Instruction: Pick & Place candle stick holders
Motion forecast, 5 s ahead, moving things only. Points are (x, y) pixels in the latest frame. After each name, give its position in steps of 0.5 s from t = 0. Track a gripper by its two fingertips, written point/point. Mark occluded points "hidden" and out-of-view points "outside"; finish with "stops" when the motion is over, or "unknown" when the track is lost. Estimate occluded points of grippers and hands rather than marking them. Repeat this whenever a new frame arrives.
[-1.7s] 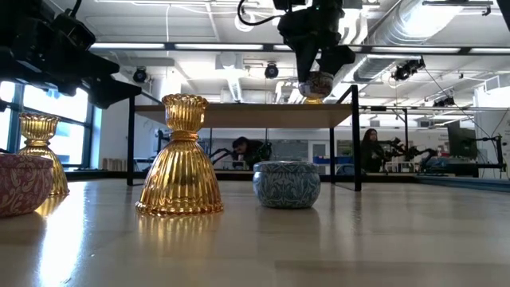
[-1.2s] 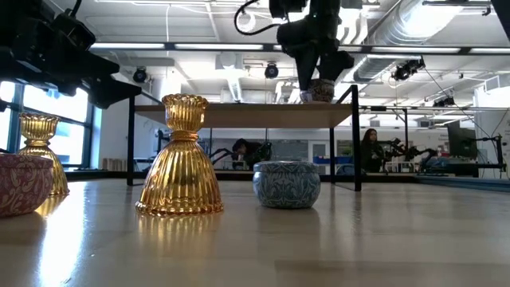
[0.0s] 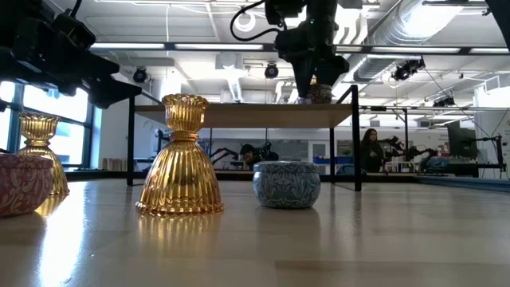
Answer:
robot's right gripper: (305, 99)/(321, 105) (302, 99)/(318, 104) (298, 96)/(315, 104) (298, 95)/(315, 103) (300, 93)/(316, 103) (298, 92)/(315, 103) (297, 93)/(316, 104) (294, 89)/(313, 99) (278, 27)/(290, 47) outside outside

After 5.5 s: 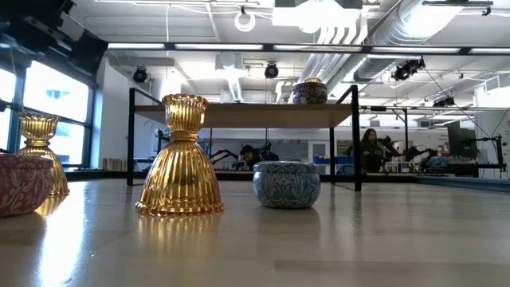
gold ribbed candlestick holder: (37, 155) (37, 155) (37, 155) (37, 155) (37, 155) (38, 155) (41, 155) (48, 154) (56, 131) (75, 81) (135, 3)
robot's left gripper: (106, 46)/(47, 6) (80, 107)/(34, 66) (71, 121)/(12, 106) (63, 127)/(5, 116) (74, 122)/(20, 106) (69, 130)/(20, 122) (67, 146)/(18, 149) (61, 150)/(32, 153) (67, 148)/(48, 150) (85, 75)/(66, 66) outside

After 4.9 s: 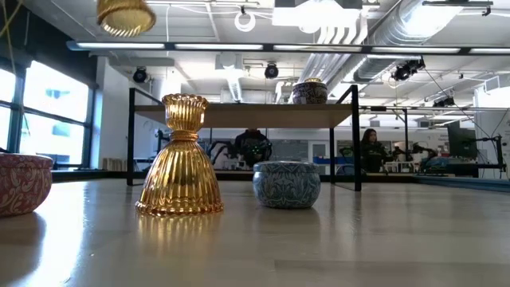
gold ribbed candlestick holder: (125, 6) (165, 6) (185, 46) (190, 84) (189, 96) stops
robot's left gripper: outside outside (188, 48)/(187, 46) (190, 91)/(190, 87) (189, 97)/(189, 94) (186, 98)/(186, 93) (176, 80)/(176, 76) (163, 45)/(163, 33) (170, 36)/(167, 19) (173, 6)/outside (127, 28)/outside

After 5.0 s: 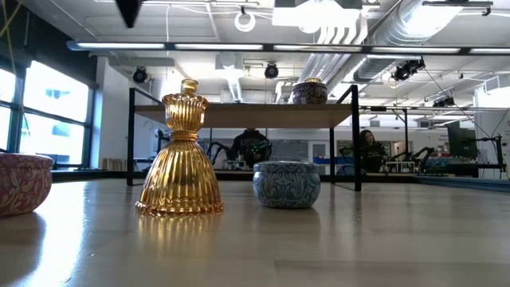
pink patterned round tin: (11, 185) (11, 185) (11, 185) (11, 185) (11, 185) (9, 185) (1, 186) stops
robot's left gripper: (127, 28)/outside (69, 69)/outside (62, 107)/outside (76, 108)/outside (64, 151)/outside (42, 161)/outside (40, 178)/outside (38, 188)/outside (23, 215)/outside (24, 215)/outside (8, 214)/outside

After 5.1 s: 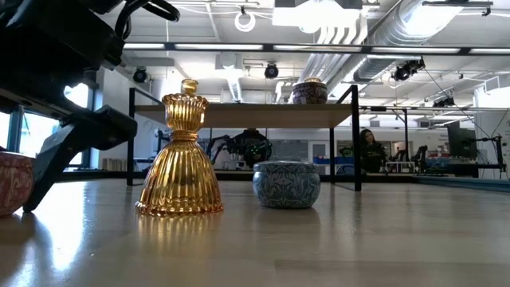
gold ribbed candlestick holder: (189, 98) (189, 98) (189, 98) (189, 98) (189, 98) (189, 98) (189, 98) (193, 98) (211, 97) (221, 96) (221, 96)
pink patterned round tin: (0, 184) (4, 157) (7, 130) (84, 64) (153, 34) (191, 38) (184, 69) (180, 86) (176, 94) stops
robot's left gripper: (4, 213)/outside outside (40, 151)/outside (107, 94)/(39, 57) (189, 24)/(157, 1) (196, 55)/(188, 39) (191, 83)/(182, 68) (182, 101)/(175, 87) (181, 103)/(174, 87) (178, 106)/(172, 92) (179, 94)/(172, 81)

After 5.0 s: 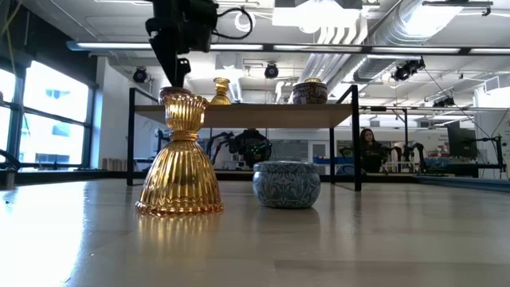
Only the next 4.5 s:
robot's left gripper: (179, 94)/(172, 81) (178, 33)/(163, 7) (157, 24)/outside (184, 60)/(144, 39) (184, 87)/(145, 72) (188, 98)/(140, 80) (201, 96)/(153, 77) (207, 102)/(170, 91) (206, 127)/(163, 115) (206, 126)/(160, 116)

